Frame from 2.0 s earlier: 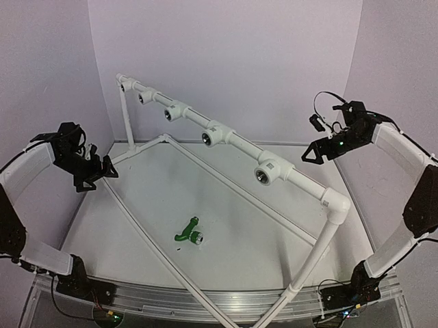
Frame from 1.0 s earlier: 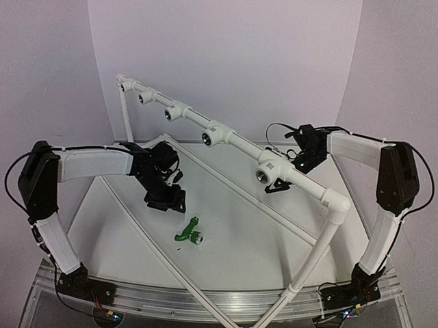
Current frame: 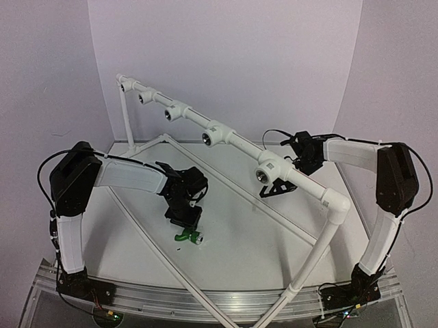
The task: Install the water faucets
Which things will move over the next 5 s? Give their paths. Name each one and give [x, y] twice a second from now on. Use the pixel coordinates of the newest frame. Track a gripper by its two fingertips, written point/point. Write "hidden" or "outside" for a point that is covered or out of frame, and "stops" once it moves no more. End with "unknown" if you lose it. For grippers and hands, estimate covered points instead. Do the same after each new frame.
green faucet: [190, 232] [193, 235] [201, 231] [208, 230] [209, 229] [209, 228] [209, 228] [210, 207] [206, 200] [199, 196] [196, 203]
robot's left gripper: [186, 226]/[195, 229] [193, 229]/[197, 231] [203, 222]/[207, 225] [210, 221]/[213, 224] [211, 220]/[215, 223] [212, 218]/[216, 222] [208, 215]/[219, 224] [167, 202]/[195, 208] [168, 205]/[187, 198] [181, 201]/[192, 191] [185, 206]/[192, 198]
robot's right gripper: [261, 195]/[270, 194] [253, 198]/[262, 199] [238, 204]/[245, 206] [228, 205]/[233, 209] [218, 212]/[222, 216] [215, 213]/[219, 217] [215, 214]/[217, 216] [220, 193]/[221, 196] [213, 182]/[214, 185] [209, 180]/[209, 183] [208, 183]/[207, 186]

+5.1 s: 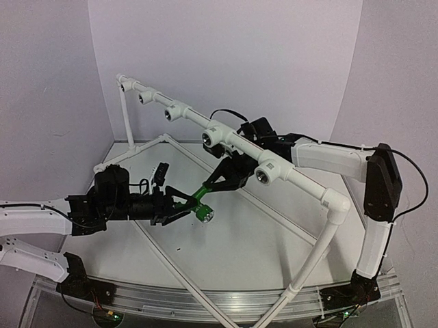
green faucet: [196, 204] [196, 207] [193, 199] [189, 191] [185, 184] [178, 182] [174, 172] [180, 163] [186, 160] [186, 155] [187, 151]
robot's left gripper: [190, 209]/[196, 201] [198, 206]/[201, 202] [185, 195]/[186, 190] [187, 187]/[189, 183] [187, 181]/[188, 178] [172, 174]/[173, 170] [177, 176]/[177, 171] [181, 158]/[182, 152] [186, 160]/[188, 154] [190, 159]/[191, 153] [187, 149]/[189, 142]
robot's right gripper: [207, 187]/[207, 189] [206, 189]/[205, 192] [198, 174]/[198, 177] [196, 171]/[197, 174] [195, 167]/[195, 170] [208, 152]/[209, 168] [243, 121]/[244, 138] [249, 113]/[252, 128] [237, 132]/[240, 142] [235, 141]/[236, 148] [235, 146]/[234, 149]

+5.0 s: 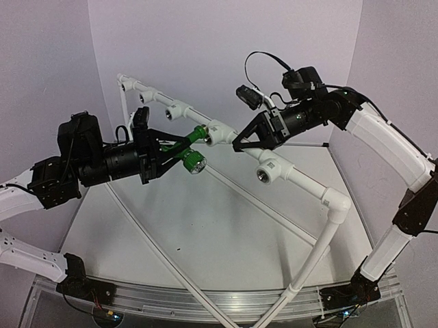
green faucet: [187, 150] [187, 150] [187, 150] [190, 154] [192, 156] stops
robot's left gripper: [188, 149]/[189, 142] [184, 154]/[185, 146] [187, 151]/[187, 142] [187, 157]/[187, 147] [194, 157]/[194, 148] [192, 158]/[192, 148] [192, 157]/[191, 148] [192, 155]/[194, 147] [192, 155]/[197, 149] [191, 155]/[197, 152] [189, 153]/[197, 154]

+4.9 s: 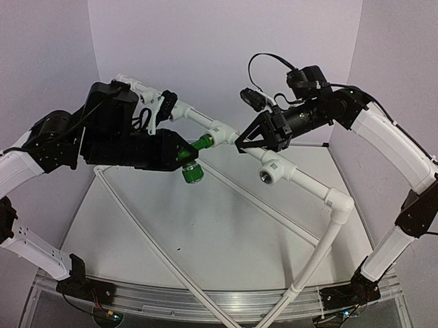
green faucet: [194, 158] [194, 158] [198, 161] [191, 163] [191, 159] [198, 146] [209, 137] [213, 137] stops
white pipe frame with threaded sockets: [229, 198] [230, 199] [233, 200] [230, 201] [229, 199] [229, 191] [229, 182] stops
robot's left gripper: [190, 154]/[197, 153] [190, 153]/[199, 157] [196, 151]/[204, 160] [177, 129]/[206, 152] [130, 132]/[166, 141] [111, 137]/[142, 132] [130, 156]/[161, 147] [156, 168]/[179, 154] [173, 177]/[198, 169] [183, 176]/[203, 170] [185, 176]/[204, 172]
robot's right gripper: [237, 147]/[238, 151] [238, 148]/[239, 152] [243, 149]/[244, 153] [238, 151]/[239, 155] [235, 149]/[237, 153] [236, 131]/[238, 135] [241, 122]/[243, 126] [236, 114]/[240, 117] [238, 116]/[244, 120] [243, 109]/[248, 112] [242, 102]/[247, 102]

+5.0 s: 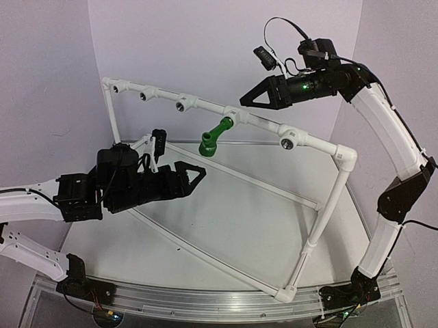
robot's left gripper: [185, 176]/[204, 172] [177, 156]/[207, 172] [189, 135]/[214, 164] [198, 131]/[218, 157] [197, 128]/[212, 149] [201, 133]/[216, 156] [205, 138]/[213, 153] [203, 135]/[210, 150] [201, 128]/[208, 147] [196, 128]/[205, 150] [189, 132]/[203, 164]
robot's right gripper: [242, 102]/[247, 102] [241, 108]/[248, 108] [241, 112]/[249, 112] [243, 122]/[251, 121] [243, 123]/[251, 120] [245, 126]/[252, 122] [247, 130]/[254, 126] [247, 129]/[253, 125] [246, 128]/[252, 123] stops

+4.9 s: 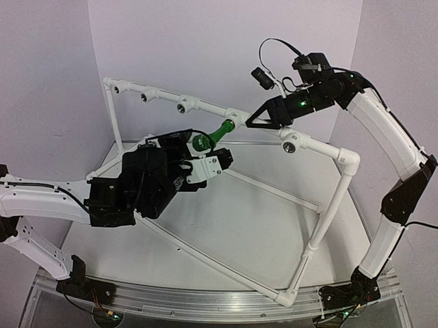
robot's left gripper: [190, 132]/[203, 162] [174, 151]/[196, 190] [97, 148]/[125, 138] [124, 165]/[144, 138] [164, 166]/[171, 136] [184, 153]/[180, 123] [198, 160]/[192, 128] [210, 151]/[204, 122] [212, 146]/[210, 124] [210, 143]/[211, 128] [208, 135]/[211, 125]

